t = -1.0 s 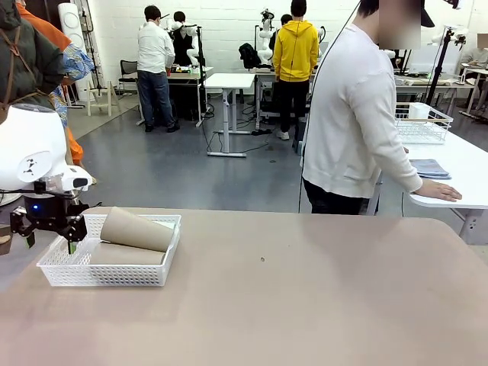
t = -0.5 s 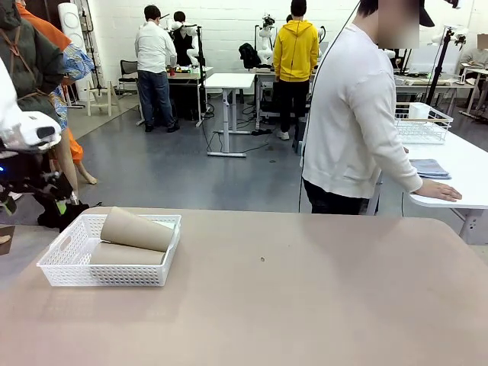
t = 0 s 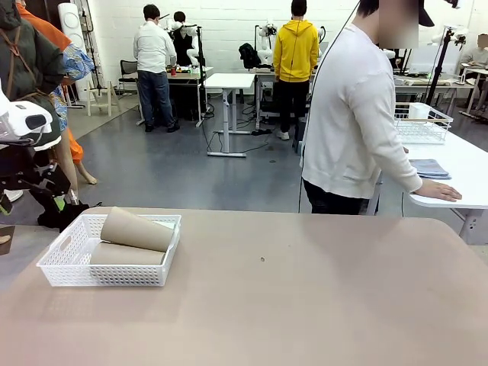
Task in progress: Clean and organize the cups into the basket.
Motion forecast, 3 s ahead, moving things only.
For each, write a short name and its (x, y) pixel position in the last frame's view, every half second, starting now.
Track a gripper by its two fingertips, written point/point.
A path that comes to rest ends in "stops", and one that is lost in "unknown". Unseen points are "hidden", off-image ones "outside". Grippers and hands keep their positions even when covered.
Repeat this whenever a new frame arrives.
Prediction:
robot's left gripper: (59, 207)/(12, 210) (58, 205)/(12, 208) (16, 178)/outside outside outside stops

